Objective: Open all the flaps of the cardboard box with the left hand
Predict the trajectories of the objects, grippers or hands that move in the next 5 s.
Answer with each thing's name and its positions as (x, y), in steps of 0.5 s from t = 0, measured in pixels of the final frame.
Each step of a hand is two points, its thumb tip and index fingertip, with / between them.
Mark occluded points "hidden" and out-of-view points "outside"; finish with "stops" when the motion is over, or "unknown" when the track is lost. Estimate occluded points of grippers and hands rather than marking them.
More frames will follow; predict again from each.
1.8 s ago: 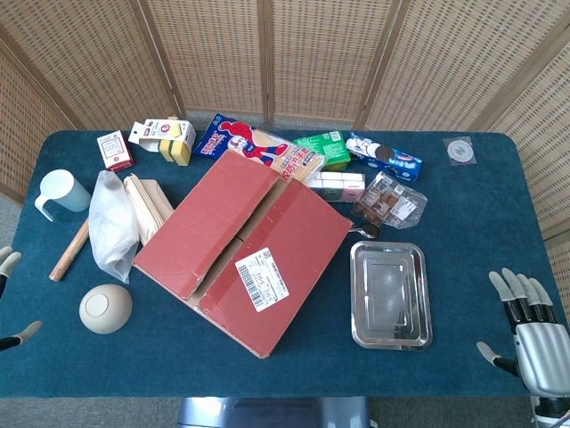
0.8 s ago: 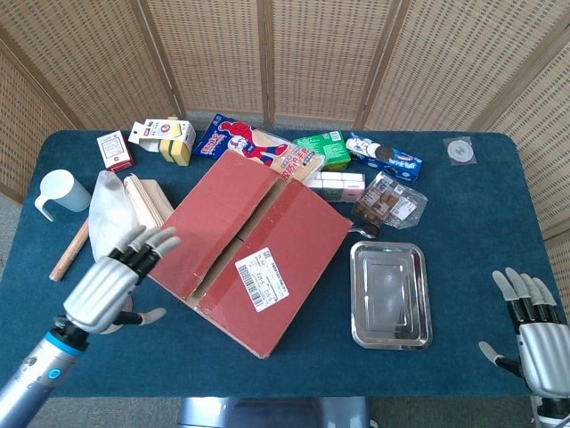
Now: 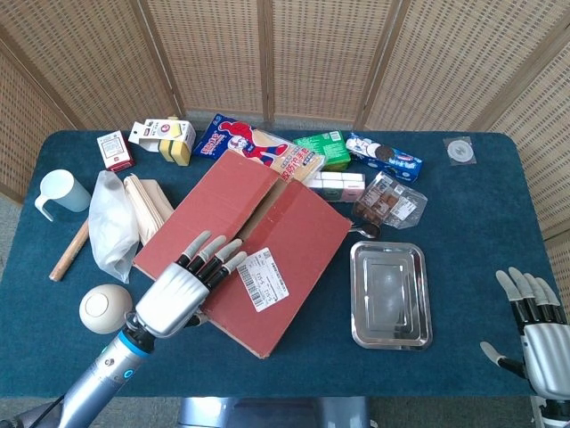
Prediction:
red cardboard box: (242, 253) (244, 252) (244, 251) (245, 252) (245, 252) (253, 256) (259, 263) stops
left robot hand: (210, 317)/(246, 254) (219, 305)/(256, 238) (237, 303)/(279, 234) (272, 304)/(313, 239) (290, 299)/(329, 236) (295, 295)/(337, 231) (326, 295)/(367, 236) (288, 285)/(332, 224) (259, 275)/(299, 214) (237, 265)/(273, 203) (218, 249)/(256, 183)
right robot hand: (482, 343)/(498, 272) (481, 345)/(496, 273) (479, 346)/(494, 274) (478, 346)/(493, 274) (478, 346)/(493, 274) (478, 346)/(492, 274) (478, 346)/(491, 274) (476, 347)/(489, 274) stops

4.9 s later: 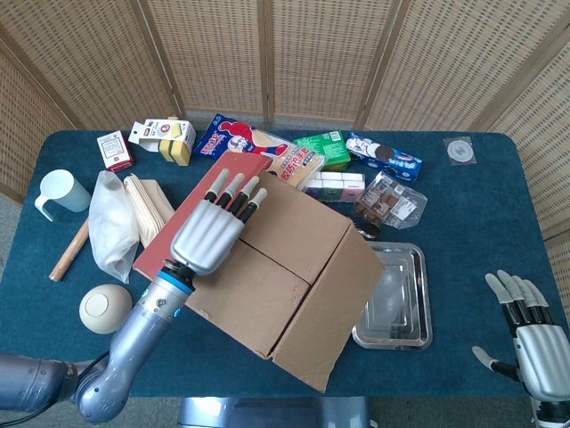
red cardboard box: (258, 264) (256, 262) (253, 259) (241, 247) (242, 253) stops
left robot hand: (226, 254)/(265, 190) (186, 229)/(219, 158) (151, 220)/(179, 145) (100, 214)/(117, 139) (78, 226)/(89, 155) (126, 260)/(148, 197) (170, 294)/(199, 243) (193, 297)/(224, 248) (202, 294)/(234, 242) (203, 285)/(236, 228) (212, 266)/(243, 206)

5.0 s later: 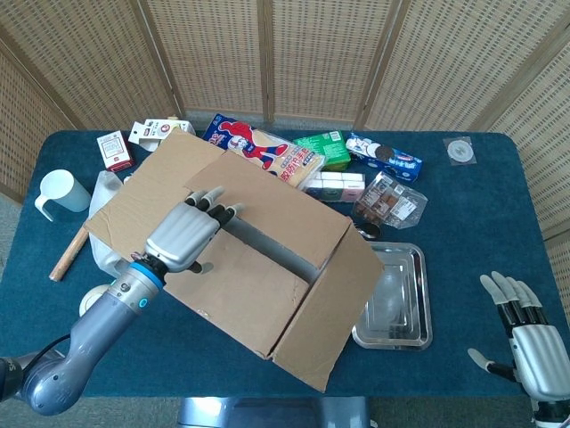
left robot hand: (212, 266)/(243, 206) (218, 248)/(250, 185) (215, 252)/(246, 188) (191, 276)/(228, 215) (171, 300)/(213, 241) (169, 309)/(212, 252) (181, 302)/(221, 245) (195, 304)/(226, 249) (216, 308)/(229, 261) (228, 298)/(232, 252) (229, 287)/(228, 245)

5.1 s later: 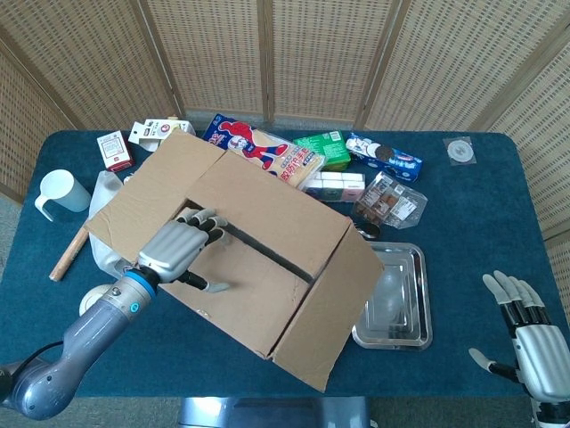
left robot hand: (229, 285)/(227, 243) (225, 274)/(222, 230) (219, 280)/(216, 235) (210, 290)/(209, 245) (210, 288)/(209, 244) (213, 286)/(211, 243) (223, 283)/(219, 242) (228, 272)/(224, 229) (228, 262)/(224, 207) (227, 253)/(224, 185) (235, 241)/(231, 175)

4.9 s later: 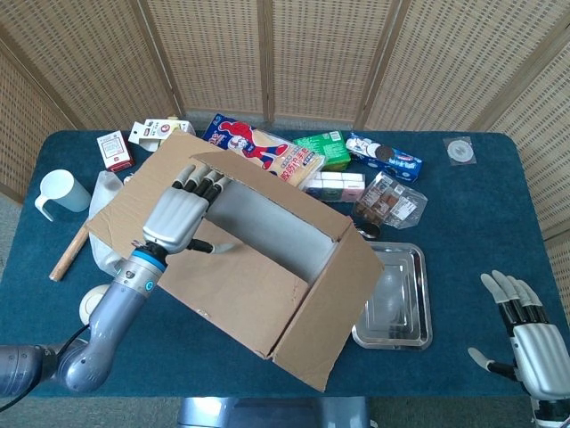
red cardboard box: (242, 253) (242, 252) (248, 240) (250, 240) (248, 243) (248, 243) (248, 243) (248, 244) (246, 245) stops
left robot hand: (233, 244)/(230, 178) (241, 228)/(237, 163) (257, 208)/(250, 146) (271, 196)/(263, 135) (272, 213)/(265, 158) (258, 254)/(252, 217) (247, 247)/(240, 215) (243, 250)/(233, 218) (240, 254)/(229, 226) (237, 255)/(225, 229) (235, 256)/(226, 230)
right robot hand: (469, 349)/(482, 275) (472, 347)/(486, 274) (477, 343)/(495, 269) (476, 341)/(493, 267) (475, 343)/(492, 269) (469, 348)/(483, 273) (468, 348)/(482, 274) (467, 348)/(481, 274) (466, 348)/(479, 274) (464, 350)/(476, 276) (460, 351)/(470, 277)

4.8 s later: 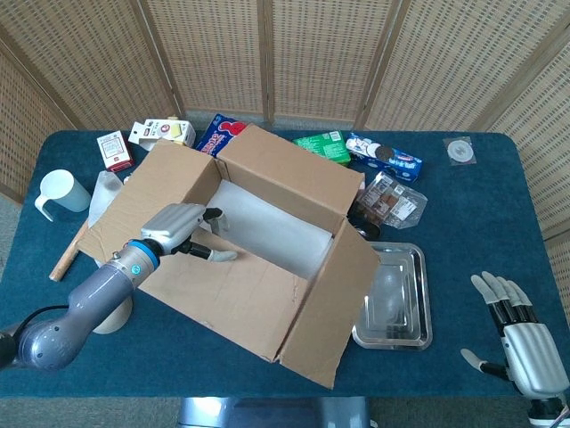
red cardboard box: (243, 247) (243, 247) (243, 247) (242, 248) (241, 249) (239, 249) (241, 250) (239, 254) (230, 269) stops
left robot hand: (236, 255)/(226, 229) (232, 259)/(225, 232) (229, 267)/(228, 242) (225, 269)/(228, 249) (215, 277)/(220, 259) (201, 289)/(208, 274) (176, 296)/(190, 282) (159, 306)/(176, 294) (141, 324)/(159, 313) (136, 304)/(148, 276) (102, 288)/(108, 219)
right robot hand: (462, 350)/(473, 276) (458, 352)/(467, 278) (455, 353)/(462, 280) (454, 353)/(460, 280) stops

